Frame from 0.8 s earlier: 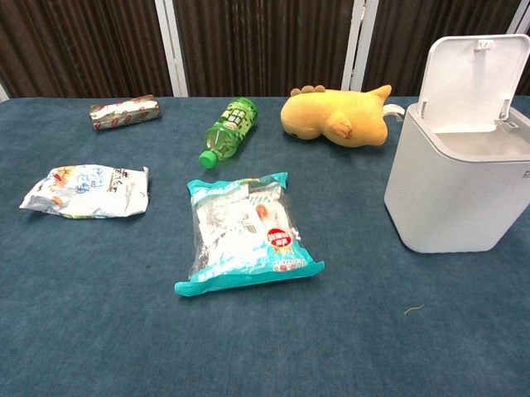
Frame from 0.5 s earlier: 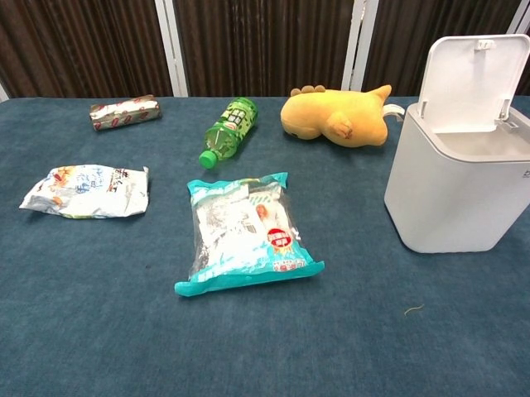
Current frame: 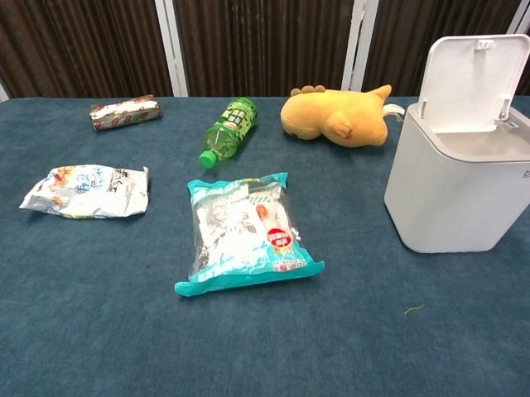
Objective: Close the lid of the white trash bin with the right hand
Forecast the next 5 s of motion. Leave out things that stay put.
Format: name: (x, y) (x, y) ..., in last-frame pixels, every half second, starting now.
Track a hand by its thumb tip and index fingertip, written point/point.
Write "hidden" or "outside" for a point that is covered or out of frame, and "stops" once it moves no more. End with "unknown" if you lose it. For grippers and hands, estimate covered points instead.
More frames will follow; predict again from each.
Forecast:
white trash bin lid: (472, 83) (472, 83) (472, 83) (472, 83) (472, 83) (484, 91) (480, 113) (474, 127) stops
right robot hand: outside outside (473, 88)/(433, 22) (481, 91)/(441, 25) (496, 102)/(450, 33) (517, 136)/(455, 67) (527, 164)/(465, 111) (528, 182)/(473, 137) (528, 190)/(478, 142) outside outside

